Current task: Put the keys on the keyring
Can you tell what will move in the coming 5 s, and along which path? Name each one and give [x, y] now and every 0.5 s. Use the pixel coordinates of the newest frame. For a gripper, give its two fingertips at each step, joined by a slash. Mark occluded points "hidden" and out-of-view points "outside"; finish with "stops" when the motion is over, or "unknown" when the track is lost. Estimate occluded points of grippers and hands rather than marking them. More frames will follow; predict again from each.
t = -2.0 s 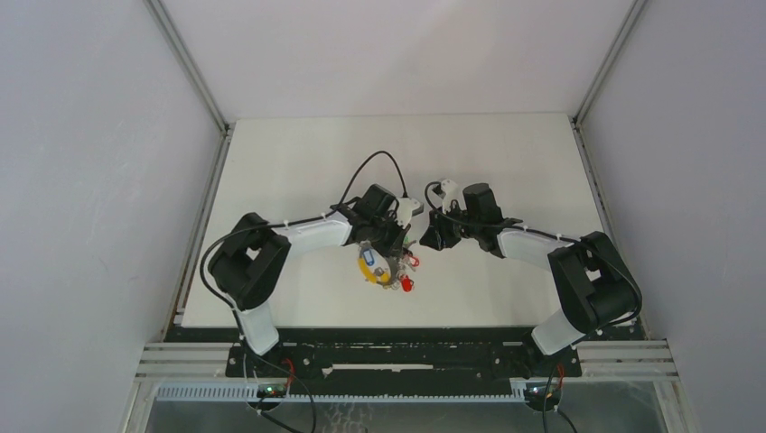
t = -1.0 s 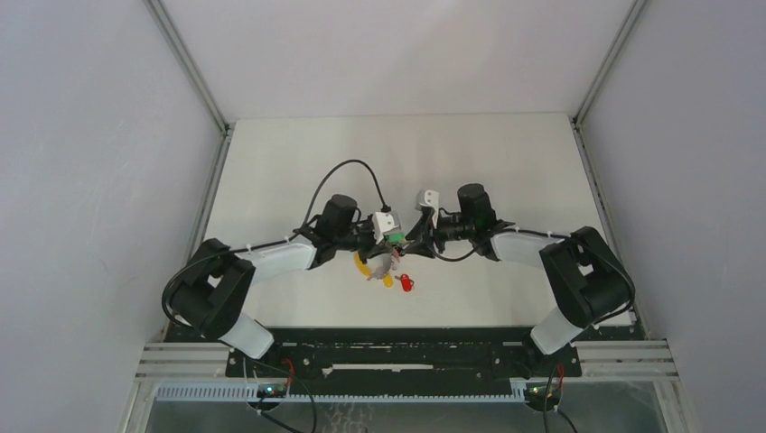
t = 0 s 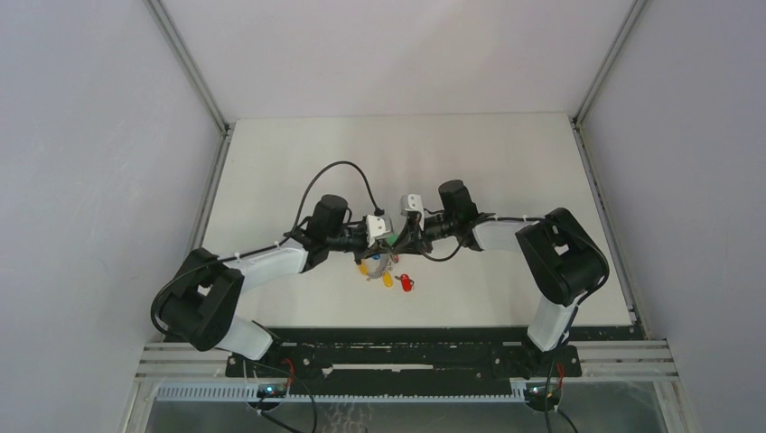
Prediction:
robot's left gripper: [392, 250]/[392, 250] [391, 248]/[391, 248] [391, 247]/[391, 247] [391, 246]/[391, 246] [391, 245]/[391, 245] [391, 243]/[392, 245] [383, 237]/[385, 244] [385, 247]/[386, 251] stops

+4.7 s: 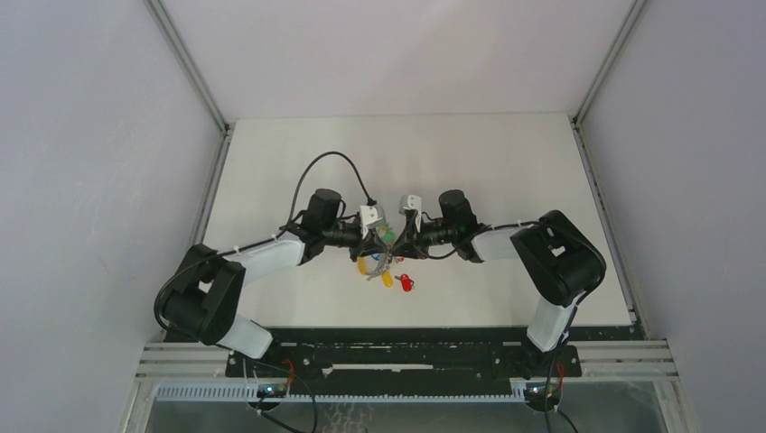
large keyring with coloured tags: [377, 251] [377, 251] [378, 251] [378, 252] [380, 253] [383, 254] [386, 256] [386, 256] [387, 250] [392, 245] [395, 245]
robot's left gripper: [387, 249]/[387, 249] [386, 246]/[386, 246] [384, 245]/[384, 245] [384, 243]/[384, 243] [385, 244]/[385, 244] [386, 244]/[386, 244] [388, 244]/[388, 244] [388, 242]/[388, 242] [388, 233]/[390, 239] [388, 225]/[391, 231] [394, 225]/[395, 231]
robot's right gripper: [390, 251]/[390, 250] [394, 251]/[394, 249] [397, 248]/[399, 239] [392, 248]/[393, 239] [393, 241]/[393, 235] [391, 248]/[391, 243] [389, 245]/[389, 241] [389, 242]/[389, 242] [394, 233]/[394, 232] [404, 230]/[404, 229] [406, 231]/[405, 230]

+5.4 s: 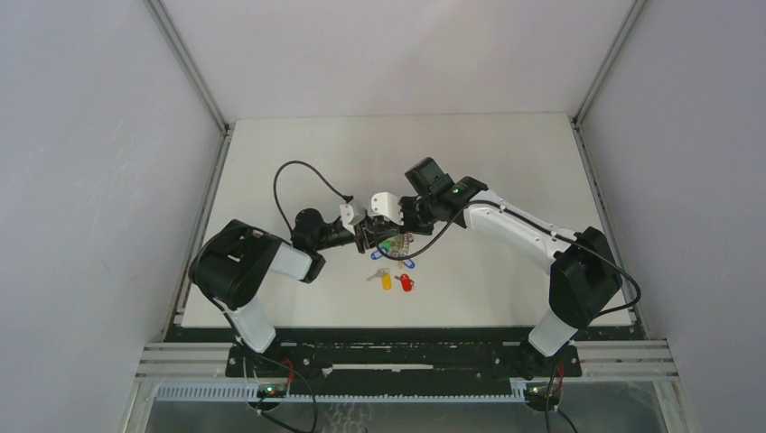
robot's right gripper: [404, 231]/[404, 230] [404, 231]/[404, 231] [405, 231]/[404, 230] [418, 227]/[419, 220] [411, 224]/[411, 217] [408, 229]/[408, 225] stops

